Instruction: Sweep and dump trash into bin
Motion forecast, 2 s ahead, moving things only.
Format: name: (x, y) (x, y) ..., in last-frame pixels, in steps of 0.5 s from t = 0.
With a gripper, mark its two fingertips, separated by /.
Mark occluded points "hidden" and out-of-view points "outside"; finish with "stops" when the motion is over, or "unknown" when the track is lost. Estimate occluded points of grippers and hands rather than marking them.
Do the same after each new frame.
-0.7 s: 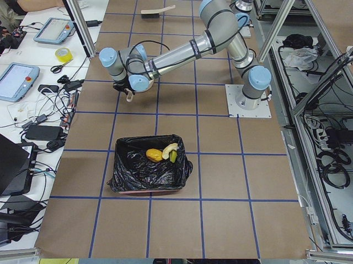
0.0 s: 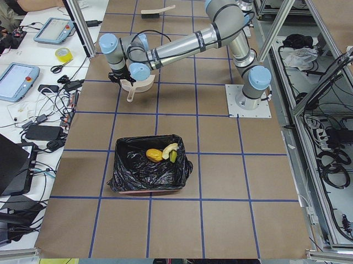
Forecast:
robot's left gripper: (125, 76)/(135, 75) (136, 56)/(146, 53) (150, 46)/(159, 40) (162, 48)/(168, 41) (163, 43)/(168, 36)

